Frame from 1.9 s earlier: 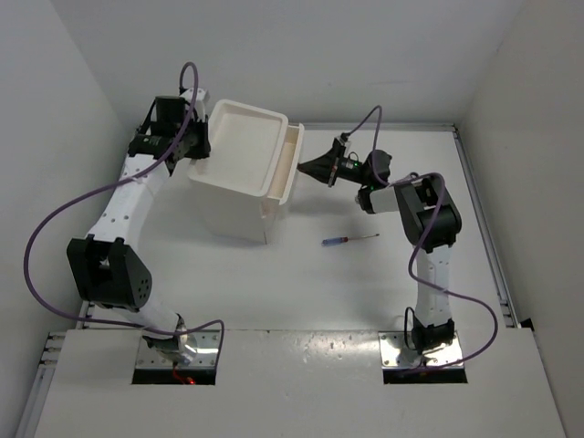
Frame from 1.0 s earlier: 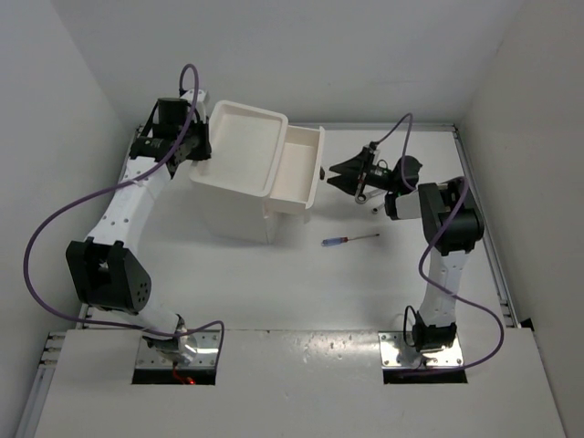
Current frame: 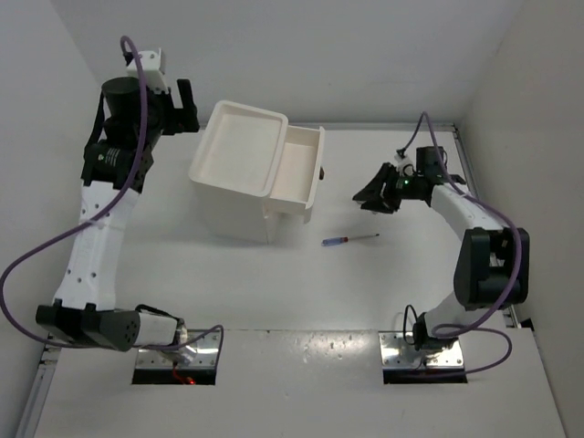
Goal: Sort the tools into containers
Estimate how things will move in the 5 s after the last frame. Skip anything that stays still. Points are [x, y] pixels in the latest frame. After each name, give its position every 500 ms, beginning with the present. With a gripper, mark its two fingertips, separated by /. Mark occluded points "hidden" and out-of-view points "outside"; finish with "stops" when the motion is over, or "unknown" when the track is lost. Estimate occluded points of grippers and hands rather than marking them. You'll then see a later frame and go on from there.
blue-handled screwdriver: [348, 239] [348, 239] [348, 239] [348, 239] [348, 239] [357, 249] [358, 235] [334, 184] [299, 142] [300, 137] [298, 160]
robot's left gripper: [157, 107]/[195, 107] [157, 132]/[194, 133] [155, 134]/[192, 136] [153, 137]/[190, 139] [152, 137]/[188, 140] [152, 137]/[189, 140] [152, 140]/[190, 142] [155, 147]/[192, 146] [156, 153]/[192, 151] stops
robot's right gripper: [354, 198]/[361, 206] [351, 220]/[357, 217] [341, 237]/[340, 224] [336, 245]/[333, 232] [338, 246]/[335, 235] [339, 249]/[338, 244] [355, 251]/[355, 248] [318, 160]/[319, 159] [297, 128]/[298, 130] [301, 124]/[302, 126] [295, 129]/[302, 136]

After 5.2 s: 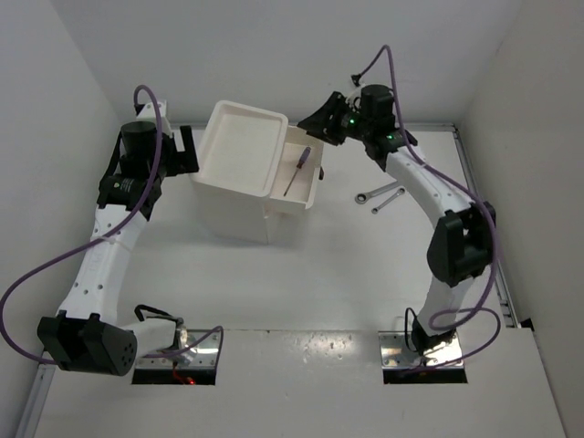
white drawer cabinet with tray top: [240, 172] [240, 172] [240, 172] [240, 172] [240, 172] [240, 172] [240, 172] [240, 172] [241, 173] [247, 177] [255, 181]
white drawer with brown handle: [289, 168] [289, 168] [289, 168] [289, 168] [288, 168] [284, 167] [266, 164] [254, 162] [250, 162] [256, 166] [266, 171]
blue-handled screwdriver: [297, 169] [297, 169] [297, 169] [297, 169] [297, 169] [294, 168] [282, 166] hidden hidden hidden hidden
robot's left gripper: [156, 156]/[192, 154] [174, 125]/[207, 129] [190, 134]/[210, 138] [198, 142]/[213, 145] [206, 145]/[210, 145] [207, 145]/[211, 146] [208, 145]/[212, 146] [208, 145]/[212, 146] [208, 146]/[212, 146] [212, 152]/[216, 153] [220, 162]/[243, 164]
robot's right gripper: [300, 124]/[308, 130] [333, 153]/[347, 151] [333, 183]/[343, 174] [341, 195]/[344, 178] [332, 196]/[333, 171] [314, 177]/[319, 153] [294, 173]/[298, 149] [281, 178]/[285, 154] [280, 173]/[286, 152] [319, 157]/[331, 139] [340, 153]/[355, 138]

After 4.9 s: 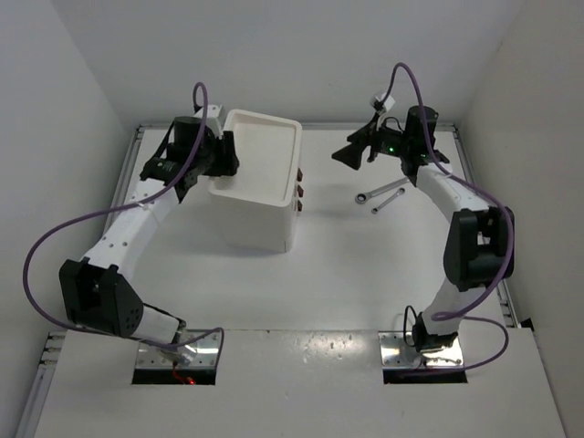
large silver wrench: [387, 187] [387, 187] [387, 187] [387, 187] [387, 187] [387, 187] [387, 187] [387, 187] [388, 187] [372, 213] [366, 238]
small silver wrench: [388, 201] [388, 201] [388, 201] [388, 201] [388, 201] [388, 201] [388, 201] [388, 201] [388, 201] [389, 221] [390, 248]
robot's left gripper: [221, 161]/[239, 163] [204, 116]/[238, 119] [167, 135]/[205, 137] [157, 168]/[194, 169] [151, 175]/[188, 177] [162, 179]/[196, 183] [160, 182]/[192, 185] [155, 184]/[186, 186] stops
robot's right gripper: [333, 154]/[347, 138] [369, 145]/[398, 129] [384, 178]/[417, 170] [390, 182]/[419, 186] [378, 184]/[399, 182] [390, 184]/[397, 165] [388, 197]/[389, 178] [382, 194]/[381, 176] [383, 194]/[383, 186] [368, 213]/[368, 210] [360, 237]/[361, 235]

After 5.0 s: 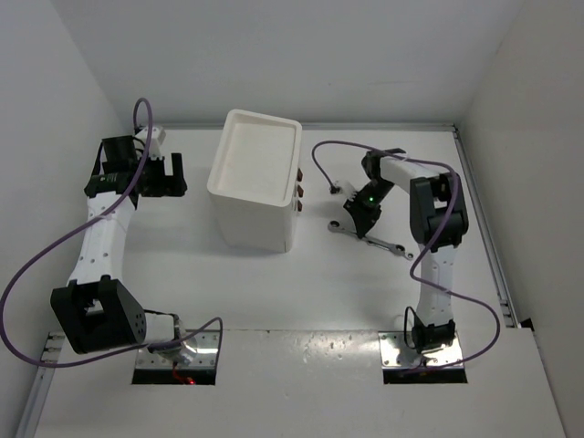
large silver wrench: [366, 238] [367, 223] [354, 176] [316, 119] [275, 137] [260, 150] [259, 161] stops
robot's right gripper: [361, 237]/[361, 235] [360, 224]/[362, 222] [350, 171]/[352, 169] [311, 110]/[312, 109] [269, 131]/[271, 131] [257, 142]/[261, 141] [255, 154]/[258, 154] [250, 150]/[264, 149] [347, 141]/[366, 126] [393, 252]/[403, 236] [392, 260]/[404, 241]

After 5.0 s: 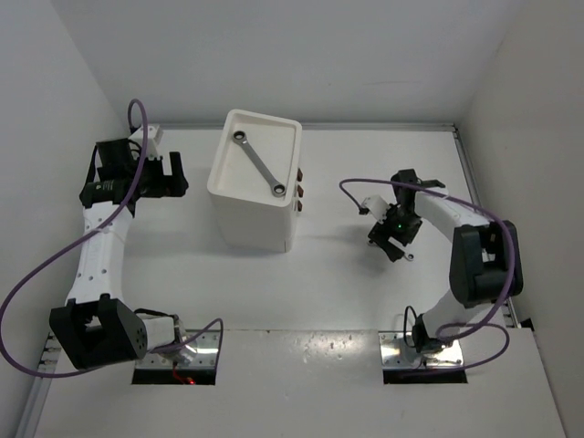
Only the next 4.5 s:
small silver wrench: [391, 250] [391, 250] [391, 250] [391, 250] [379, 215] [316, 165] [274, 141] [265, 145] stops
robot's right gripper: [392, 260]/[404, 241] [391, 255]/[401, 240] [392, 254]/[398, 246] [394, 252]/[395, 251] [383, 215]/[384, 214] [319, 151]/[320, 150] [276, 145]/[277, 144] [270, 147]/[270, 146] [278, 144]/[279, 144] [283, 139]/[299, 128]

